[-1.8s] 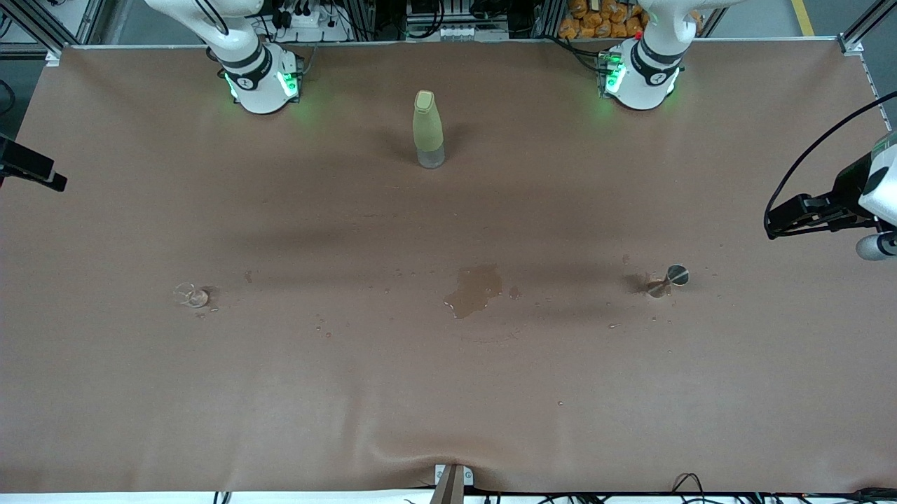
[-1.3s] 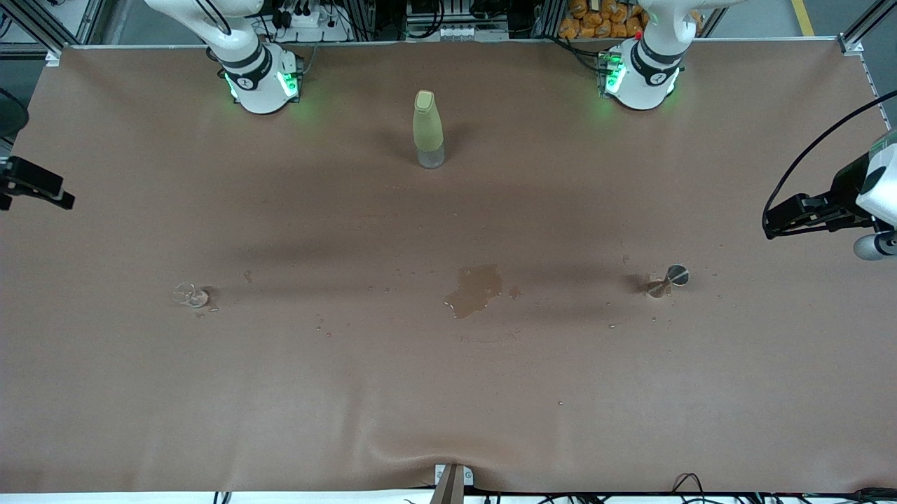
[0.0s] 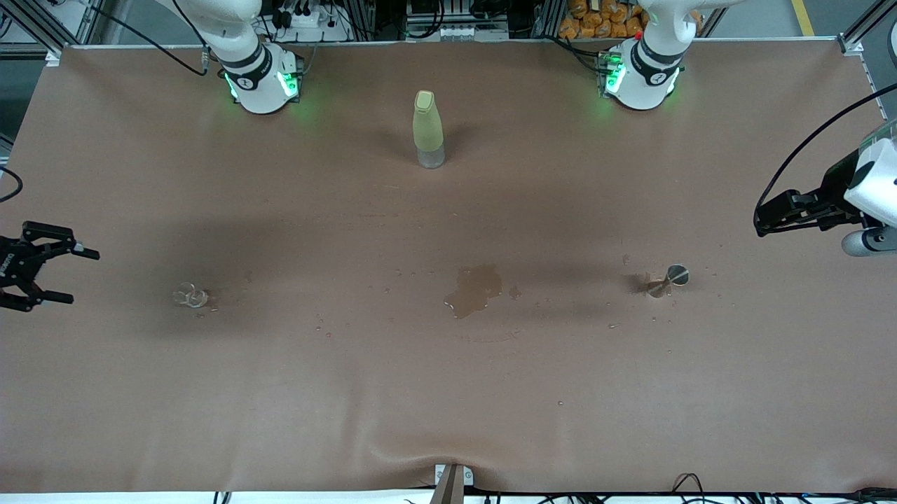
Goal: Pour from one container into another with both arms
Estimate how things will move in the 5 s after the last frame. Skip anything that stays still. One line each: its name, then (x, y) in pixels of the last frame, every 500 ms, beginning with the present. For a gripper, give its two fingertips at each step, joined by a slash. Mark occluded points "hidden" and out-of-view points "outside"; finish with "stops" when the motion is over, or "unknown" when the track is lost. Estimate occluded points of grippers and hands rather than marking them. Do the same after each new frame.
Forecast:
small clear glass cup: (191, 295) (191, 295) (191, 295) (191, 295) (191, 295) (191, 295) (191, 295) (191, 295) (191, 295) (189, 297) (171, 307)
robot's left gripper: (760, 231)/(816, 226) (760, 231)/(816, 226) (759, 231)/(816, 226) (757, 230)/(814, 227) (778, 230)/(824, 253) (757, 244)/(777, 285) (734, 245)/(737, 289) (710, 248)/(708, 289) (689, 252)/(686, 289) (675, 256)/(673, 293) (669, 262)/(670, 299)
robot's right gripper: (75, 299)/(99, 259) (110, 312)/(125, 271) (137, 319)/(150, 280) (149, 332)/(165, 294) (158, 324)/(172, 286) (162, 312)/(174, 276) (177, 311)/(188, 276) (188, 311)/(197, 279) (191, 311)/(200, 281) (193, 307)/(198, 289) (174, 319)/(181, 299)

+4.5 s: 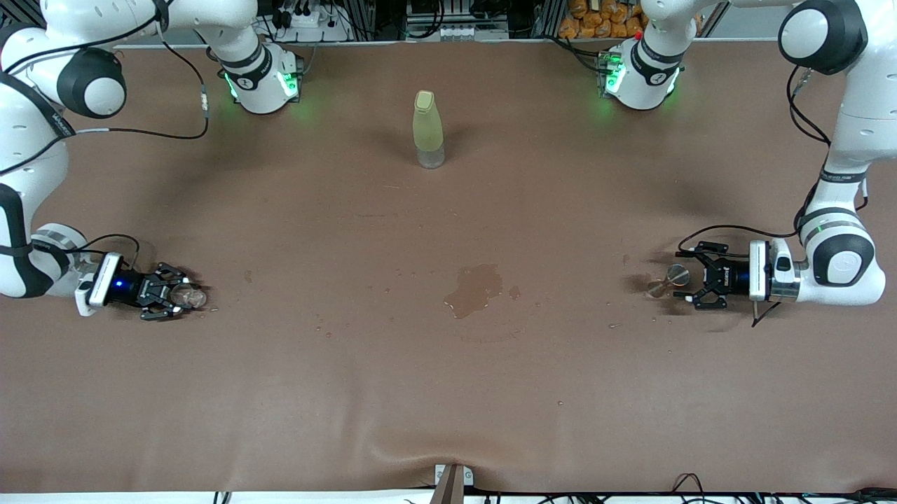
small clear glass cup: (189, 297) (171, 307) (160, 316) (184, 323) (209, 330) (269, 333) (310, 322) (337, 299) (364, 274) (390, 249) (395, 250)
metal jigger: (669, 281) (669, 281) (669, 281) (672, 286) (675, 291) (666, 302) (615, 313) (549, 306) (484, 295) (418, 283) (407, 282)
robot's left gripper: (675, 256)/(673, 293) (669, 262)/(670, 299) (663, 264)/(664, 298) (658, 274)/(659, 291) (658, 289)/(658, 294) (650, 299)/(650, 303) (598, 317)/(599, 322) (487, 309)/(487, 314) (420, 294)/(420, 298) (389, 285)/(390, 289) (385, 283)/(385, 288)
robot's right gripper: (193, 307)/(198, 289) (174, 319)/(181, 299) (163, 328)/(171, 306) (181, 333)/(186, 309) (214, 342)/(219, 319) (282, 345)/(285, 322) (322, 338)/(324, 313) (344, 304)/(348, 280) (355, 271)/(359, 247) (400, 262)/(405, 239) (407, 261)/(413, 237)

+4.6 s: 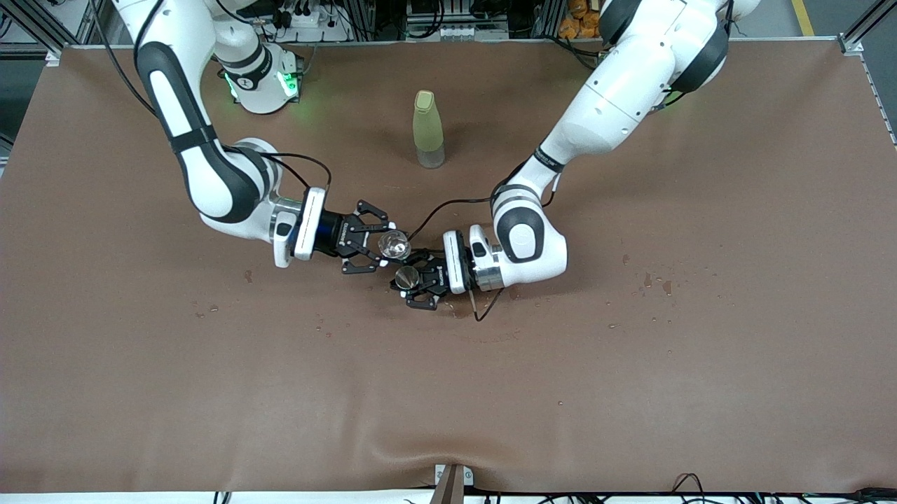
small clear glass cup: (394, 245) (396, 250) (397, 256) (401, 258) (405, 258) (406, 259) (412, 255) stops
robot's right gripper: (405, 260)/(410, 236) (408, 262)/(413, 237) (409, 267)/(414, 245) (415, 267)/(419, 247) (418, 265)/(421, 247) (419, 264)/(422, 249) (424, 261)/(427, 246) (431, 258)/(432, 245) (431, 258)/(432, 247) (430, 258)/(431, 250) (429, 259)/(429, 255)

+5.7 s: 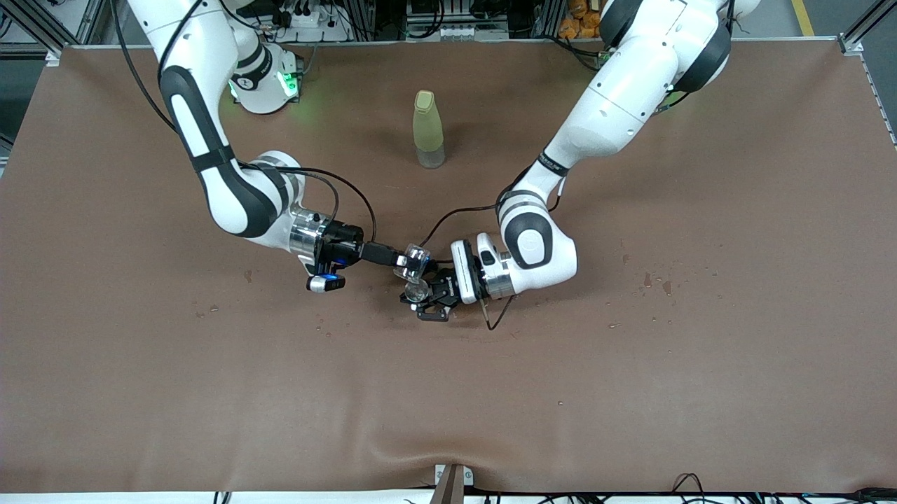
small clear glass cup: (413, 263) (370, 277) (314, 289) (188, 296) (178, 288) (190, 286) stops
metal jigger: (418, 294) (433, 306) (452, 314) (501, 300) (588, 281) (656, 266) (673, 262) stops
robot's left gripper: (397, 298)/(398, 302) (400, 302)/(401, 307) (429, 323)/(431, 328) (477, 304)/(478, 308) (568, 279)/(568, 283) (639, 261)/(639, 265) (652, 258)/(652, 262) (650, 259)/(650, 263) (651, 252)/(651, 271) (667, 247)/(668, 271) (712, 249)/(715, 274)
robot's right gripper: (427, 265)/(424, 265) (417, 271)/(414, 270) (329, 299)/(330, 284) (196, 311)/(201, 288) (192, 298)/(196, 278) (198, 298)/(202, 279) (195, 301)/(201, 273) (160, 312)/(171, 276) (114, 297)/(121, 257) (81, 299)/(87, 254) (65, 285)/(91, 242)

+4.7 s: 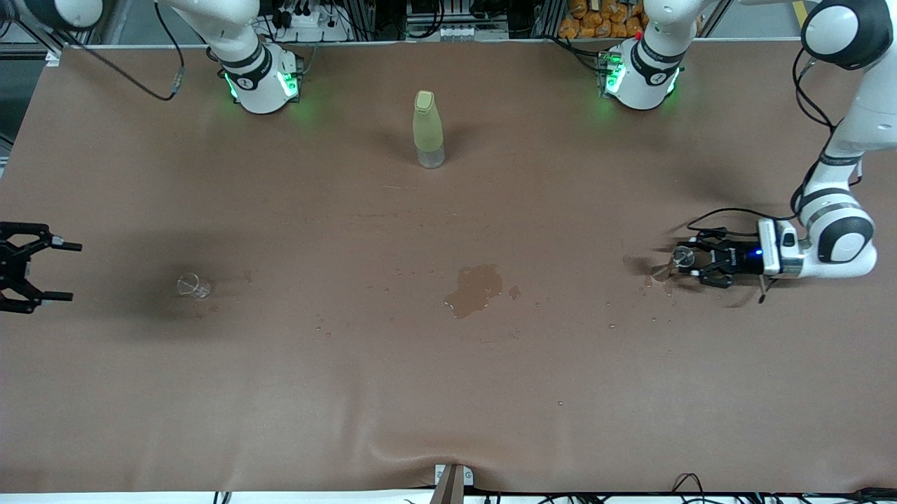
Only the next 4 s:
robot's left gripper: (680, 246)/(681, 269) (727, 252)/(731, 280) (776, 249)/(785, 292) (794, 262)/(815, 301) (776, 275)/(814, 288) (770, 270)/(818, 271) (792, 261)/(839, 254) (793, 258)/(839, 250) (764, 244)/(813, 239)
robot's right gripper: (73, 295)/(82, 250) (69, 276)/(103, 238) (88, 240)/(130, 224) (43, 217)/(97, 207) (27, 200)/(84, 199) (28, 209)/(84, 211) (29, 209)/(85, 211) (29, 203)/(86, 205) (29, 202)/(86, 203)

